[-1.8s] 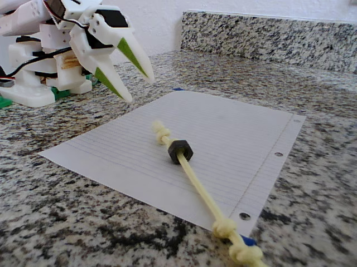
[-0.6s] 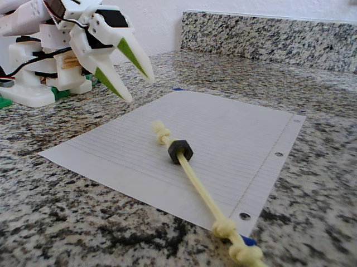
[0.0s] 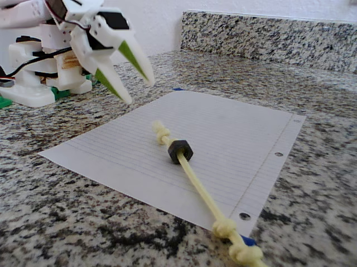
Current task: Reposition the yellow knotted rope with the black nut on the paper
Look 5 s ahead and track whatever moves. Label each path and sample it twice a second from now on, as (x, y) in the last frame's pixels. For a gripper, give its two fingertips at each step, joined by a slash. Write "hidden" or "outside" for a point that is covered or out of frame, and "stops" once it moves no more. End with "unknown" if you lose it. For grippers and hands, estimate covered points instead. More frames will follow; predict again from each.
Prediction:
yellow knotted rope with black nut: (205, 196) (205, 196) (205, 196) (205, 196) (205, 196) (205, 196) (205, 196) (216, 175) (234, 138) (252, 102) (235, 96)
white gripper with green fingertips: (130, 104)/(153, 86) (135, 102)/(164, 88) (141, 99)/(175, 90) (146, 110)/(184, 103) (149, 124)/(187, 118) (151, 136)/(181, 133) (152, 142)/(174, 139) (165, 124)/(182, 121) (186, 89)/(198, 86) (207, 55)/(215, 51) (187, 62)/(195, 58)

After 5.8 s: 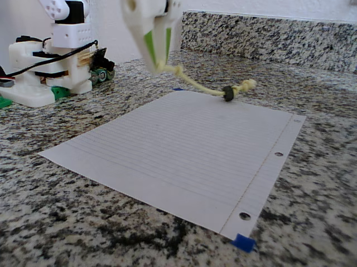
yellow knotted rope with black nut: (209, 86) (185, 102) (149, 129) (138, 144) (161, 138) (172, 133) (184, 128) (189, 126) stops
white gripper with green fingertips: (156, 73)/(165, 71) (126, 97)/(141, 93) (66, 105)/(85, 104) (70, 107)/(88, 106) (152, 100)/(164, 96) (165, 97)/(185, 89) (179, 93)/(205, 82) (180, 103)/(210, 91) (172, 122)/(205, 111) (166, 139)/(202, 128) (173, 146)/(202, 137)

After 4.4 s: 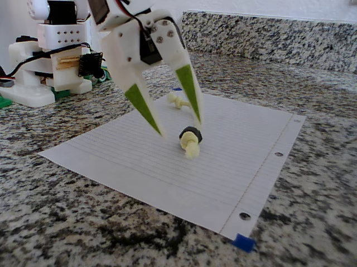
yellow knotted rope with black nut: (189, 126) (188, 126) (188, 126) (168, 128) (149, 131) (138, 126) (165, 90) (184, 57) (174, 33) (163, 69) (152, 104)
white gripper with green fingertips: (165, 138)/(201, 127) (172, 144)/(202, 135) (178, 151)/(203, 144) (144, 142)/(168, 140) (110, 134)/(133, 136) (83, 127)/(104, 132) outside outside outside outside (157, 58)/(177, 53)

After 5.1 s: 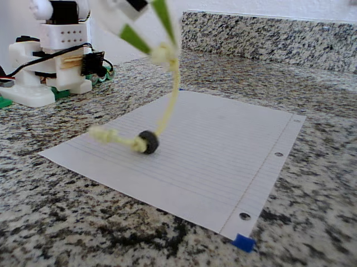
yellow knotted rope with black nut: (150, 111) (166, 112) (182, 112) (181, 115) (181, 118) stops
white gripper with green fingertips: (157, 58)/(177, 53) (172, 67)/(192, 57) (188, 76)/(206, 61) (179, 68)/(199, 51) (170, 61)/(193, 40) (151, 75)/(173, 55) (134, 91)/(154, 75) (130, 97)/(150, 83) (126, 104)/(146, 92) (125, 106)/(144, 95) (125, 106)/(144, 95)

